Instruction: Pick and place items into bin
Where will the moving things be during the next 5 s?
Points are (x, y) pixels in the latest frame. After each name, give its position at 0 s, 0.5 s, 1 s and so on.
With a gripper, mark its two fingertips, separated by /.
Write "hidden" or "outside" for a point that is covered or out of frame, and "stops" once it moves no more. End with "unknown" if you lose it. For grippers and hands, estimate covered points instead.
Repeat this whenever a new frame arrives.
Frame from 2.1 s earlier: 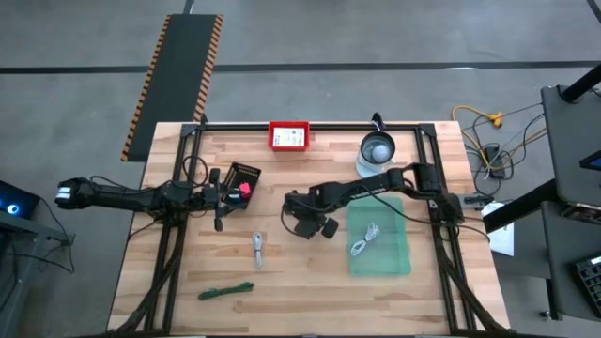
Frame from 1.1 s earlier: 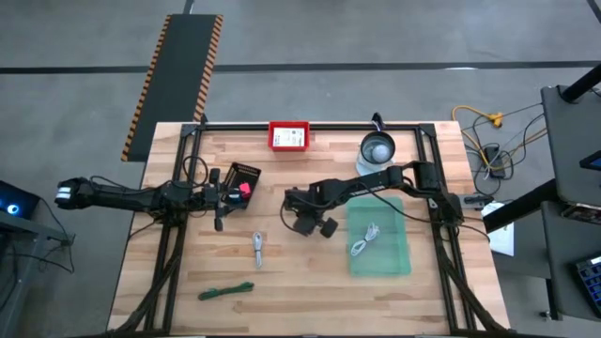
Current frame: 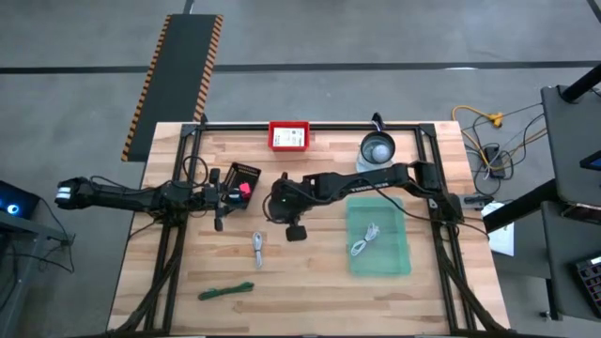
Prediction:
black bundled cable: hidden (277, 217) (277, 219) (286, 220) (304, 216) (321, 215) (337, 215) (349, 215) (360, 214) (371, 214) (376, 219)
robot's right gripper: (277, 219)/(277, 218) (268, 219)/(268, 219) (271, 222)/(271, 222) (279, 218)/(279, 218) (295, 213)/(295, 213) (313, 216)/(313, 216) (331, 215)/(331, 215) (344, 213)/(345, 213) (360, 213)/(360, 213) (367, 214)/(367, 214) (369, 217)/(369, 217)

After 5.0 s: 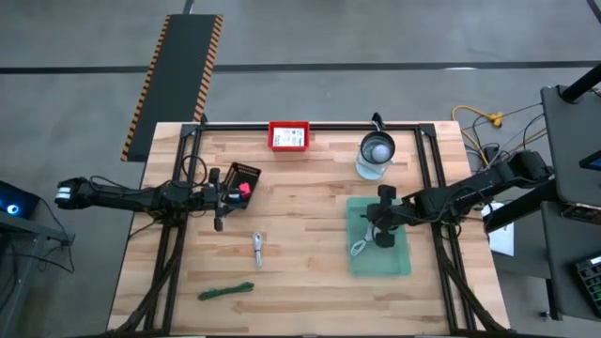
robot's left gripper: (247, 195)/(247, 204) (247, 195)/(247, 204) (247, 195)/(247, 204) (247, 195)/(247, 204) (247, 195)/(247, 204) (247, 195)/(247, 204) (247, 195)/(247, 204) (247, 195)/(247, 204) (247, 195)/(247, 204) (250, 205)/(250, 213) (261, 228)/(260, 235)
robot's right gripper: (369, 217)/(369, 217) (368, 216)/(368, 216) (366, 218)/(366, 218) (366, 218)/(366, 218) (365, 221)/(366, 215) (355, 224)/(357, 212) (329, 233)/(329, 220) (333, 229)/(333, 216) (334, 228)/(333, 215) (334, 228)/(334, 215) (335, 213)/(337, 200)

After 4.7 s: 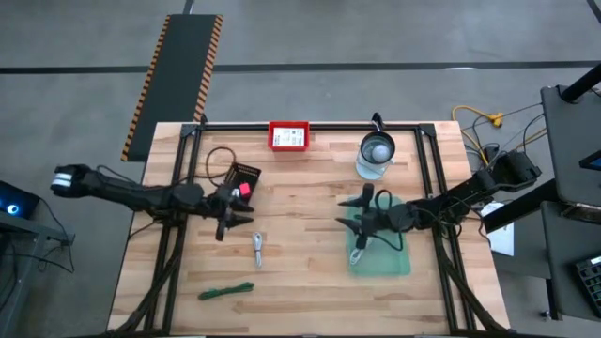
green bundled cord: (226, 291) (226, 291) (226, 291) (226, 291) (226, 291) (224, 292) (227, 293) (246, 275) (263, 253) (275, 236) (286, 218)
robot's left gripper: (254, 211)/(253, 218) (266, 243)/(266, 250) (247, 276)/(251, 284) (230, 297)/(235, 304) (227, 291)/(231, 299) (228, 289)/(231, 298) (232, 294)/(232, 295) (259, 272)/(259, 272) (273, 262)/(273, 262) (282, 236)/(282, 237) (289, 216)/(289, 217)
robot's right gripper: (335, 218)/(336, 206) (336, 213)/(337, 201) (336, 213)/(339, 201) (336, 214)/(339, 201) (336, 215)/(338, 203) (336, 216)/(338, 203) (336, 216)/(338, 203) (336, 216)/(338, 204) (336, 224)/(336, 211) (334, 224)/(335, 211) (309, 227)/(310, 214)

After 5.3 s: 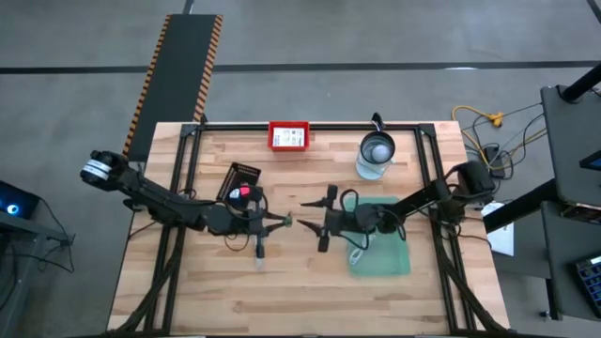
green bundled cord: (288, 220) (290, 221) (294, 222) (293, 223) (293, 221) (298, 219) (318, 222) (338, 222) (352, 220) (360, 217) (367, 221)
robot's left gripper: (290, 219)/(290, 219) (292, 219)/(292, 220) (296, 220)/(297, 220) (297, 223)/(297, 224) (296, 215)/(296, 221) (277, 206)/(277, 221) (270, 206)/(269, 220) stops
robot's right gripper: (297, 219)/(299, 206) (295, 224)/(296, 210) (294, 224)/(295, 211) (294, 220)/(294, 215) (295, 217)/(295, 216) (301, 220)/(301, 219) (326, 228)/(326, 228) (346, 229)/(347, 229) (360, 230)/(361, 230) (367, 229)/(367, 228) (377, 236)/(377, 236)

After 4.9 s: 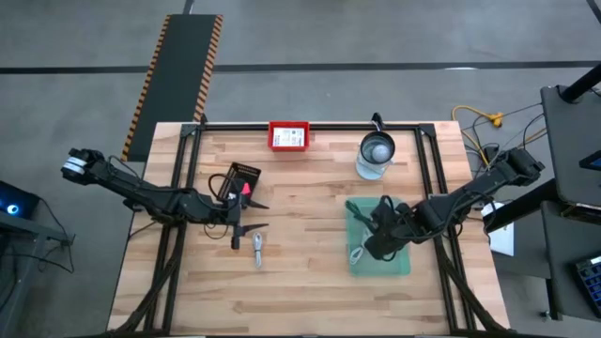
green bundled cord: (365, 221) (376, 223) (377, 227) (375, 238) (377, 243) (379, 250) (381, 256) (382, 263) (379, 265) stops
robot's right gripper: (374, 233)/(374, 233) (385, 238)/(386, 237) (387, 243)/(388, 242) (385, 253)/(386, 252) (387, 258)/(388, 258) (388, 260)/(389, 260) (398, 262)/(398, 262) (400, 268)/(400, 267) (396, 272)/(397, 268) (393, 272)/(394, 265) (372, 253)/(374, 247)

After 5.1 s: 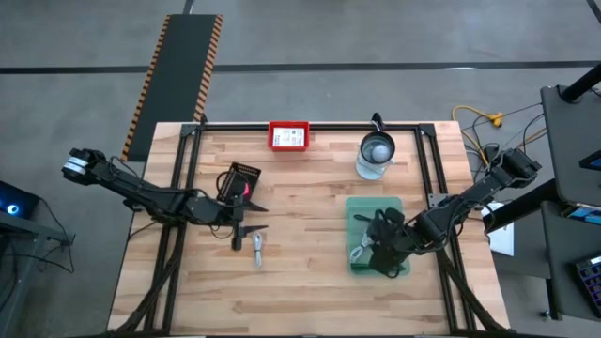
light grey bundled cable: (257, 250) (257, 250) (257, 250) (257, 250) (257, 250) (255, 251) hidden hidden hidden (311, 220) (315, 215)
robot's left gripper: (268, 211)/(268, 225) (262, 219)/(263, 230) (262, 225)/(267, 231) (266, 237)/(271, 239) (258, 245)/(263, 246) (256, 246)/(261, 248) (269, 241)/(270, 242) (299, 228)/(300, 229) (312, 225)/(312, 226) (315, 216)/(315, 218) (321, 213)/(320, 215)
robot's right gripper: (369, 246)/(371, 240) (367, 241)/(368, 236) (368, 241)/(368, 236) (372, 247)/(372, 242) (375, 245)/(375, 240) (375, 246)/(376, 241) (374, 244)/(374, 240) (350, 247)/(350, 242) (333, 244)/(334, 230) (325, 230)/(327, 214) (322, 224)/(325, 207)

